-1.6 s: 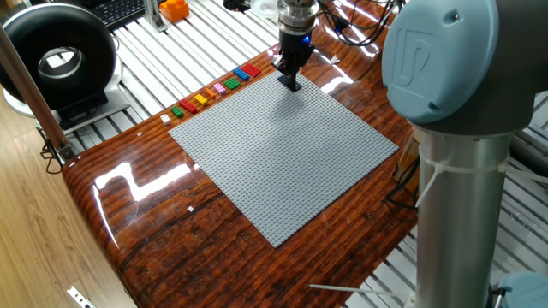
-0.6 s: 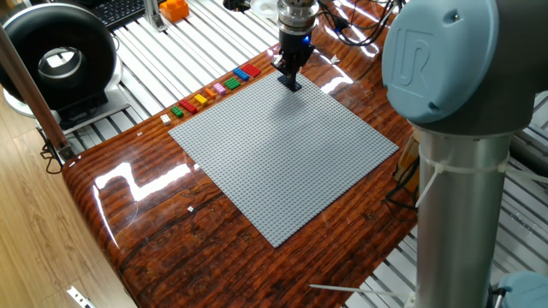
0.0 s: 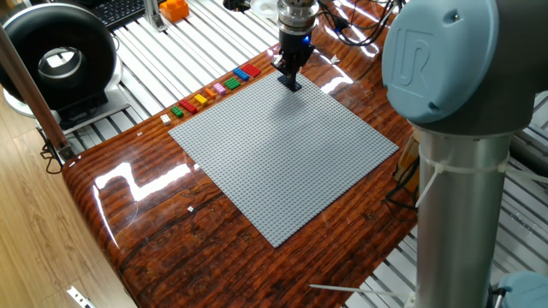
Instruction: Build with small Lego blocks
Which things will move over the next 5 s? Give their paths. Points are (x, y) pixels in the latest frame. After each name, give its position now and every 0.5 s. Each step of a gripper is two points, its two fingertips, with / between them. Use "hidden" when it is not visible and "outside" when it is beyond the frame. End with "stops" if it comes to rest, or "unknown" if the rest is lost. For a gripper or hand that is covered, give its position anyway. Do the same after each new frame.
gripper: (282, 81)/(283, 81) (281, 79)/(282, 79) (281, 80)/(282, 79) (283, 82)/(283, 81) (282, 83)/(282, 83) (285, 82)/(285, 82) (287, 80)/(288, 80) (283, 75)/(284, 75) (281, 72)/(281, 72) (277, 73)/(277, 73) (272, 74)/(273, 74)

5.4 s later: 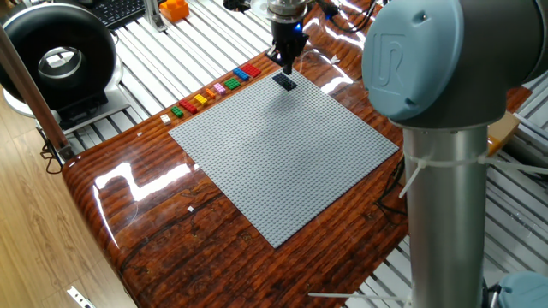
gripper: (286, 72)/(287, 72) (286, 65)/(290, 63) (268, 57)/(278, 51) (256, 56)/(267, 50) (251, 59)/(261, 52) (248, 62)/(258, 55) (245, 64)/(256, 58) (244, 66)/(255, 59) (243, 67)/(255, 61) stops

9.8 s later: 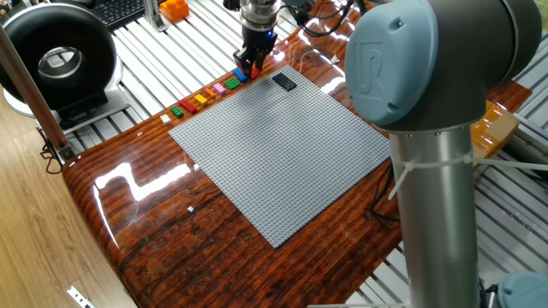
wide red Lego plate: (252, 71) (251, 71) (251, 70) (252, 70) (253, 69) (253, 69) (259, 65) (264, 72) (266, 81) (269, 84) (270, 86)
gripper: (245, 74)/(255, 67) (244, 74)/(254, 66) (245, 73)/(252, 67) (251, 66)/(254, 64) (259, 59)/(260, 59) (261, 63)/(261, 63) (260, 72)/(260, 72) (263, 82)/(263, 82) (264, 81)/(264, 81) (267, 84)/(267, 84) (270, 86)/(270, 86)

